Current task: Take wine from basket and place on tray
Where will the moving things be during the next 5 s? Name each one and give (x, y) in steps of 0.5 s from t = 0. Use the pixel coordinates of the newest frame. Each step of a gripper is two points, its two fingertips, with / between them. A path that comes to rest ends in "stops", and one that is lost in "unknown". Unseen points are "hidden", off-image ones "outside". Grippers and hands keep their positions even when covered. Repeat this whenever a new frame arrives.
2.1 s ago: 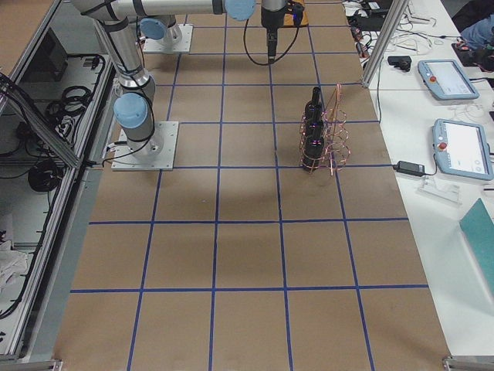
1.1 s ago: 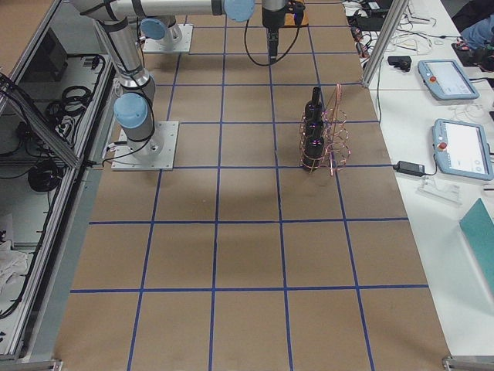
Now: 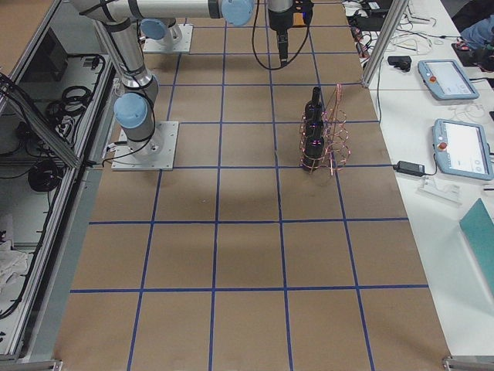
dark wine bottle: (314, 134) (314, 134) (314, 134) (314, 134) (314, 134) (314, 133) (314, 130) (314, 118) (302, 96) (289, 76) (276, 58)
robot's right gripper: (283, 50)/(284, 65) (295, 69)/(298, 85) (309, 94)/(312, 109) (315, 103)/(317, 117) (314, 106)/(317, 119) (314, 110)/(315, 117) (312, 108)/(314, 114) (314, 94)/(315, 100) (297, 69)/(299, 74) (287, 45)/(287, 51) (274, 31)/(274, 36)

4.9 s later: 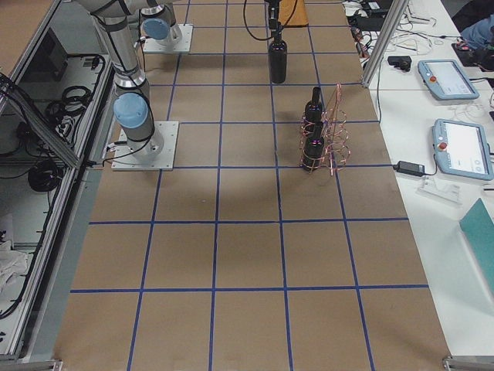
dark wine bottle: (278, 58) (268, 55) (258, 52) (249, 50) stops
robot's left gripper: outside outside outside outside outside outside outside outside outside/(252, 7) (249, 12)/(249, 23) (248, 17)/(247, 28)
robot's right gripper: (276, 32)/(276, 37) (262, 30)/(260, 35) (253, 29)/(252, 34) (246, 29)/(245, 34) (243, 29)/(241, 33) (244, 22)/(240, 31) (249, 16)/(245, 29) (267, 25)/(266, 38) (281, 41)/(282, 55) (282, 47)/(284, 62) (279, 48)/(282, 63)

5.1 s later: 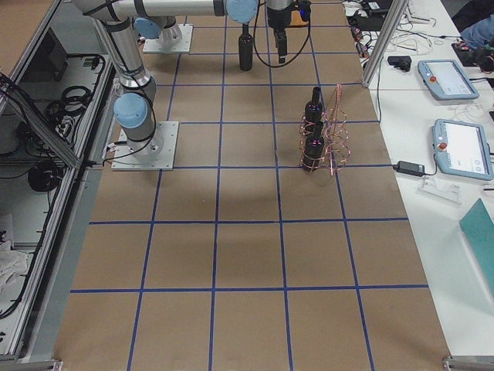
dark wine bottle: (245, 48) (245, 48) (247, 45) (249, 41) (251, 35) (261, 18) (269, 2) hidden hidden hidden hidden
robot's left gripper: (247, 17)/(247, 28) (247, 18)/(247, 29) (247, 21)/(246, 27) (247, 22)/(246, 26) (251, 11)/(250, 15) outside outside outside outside stops

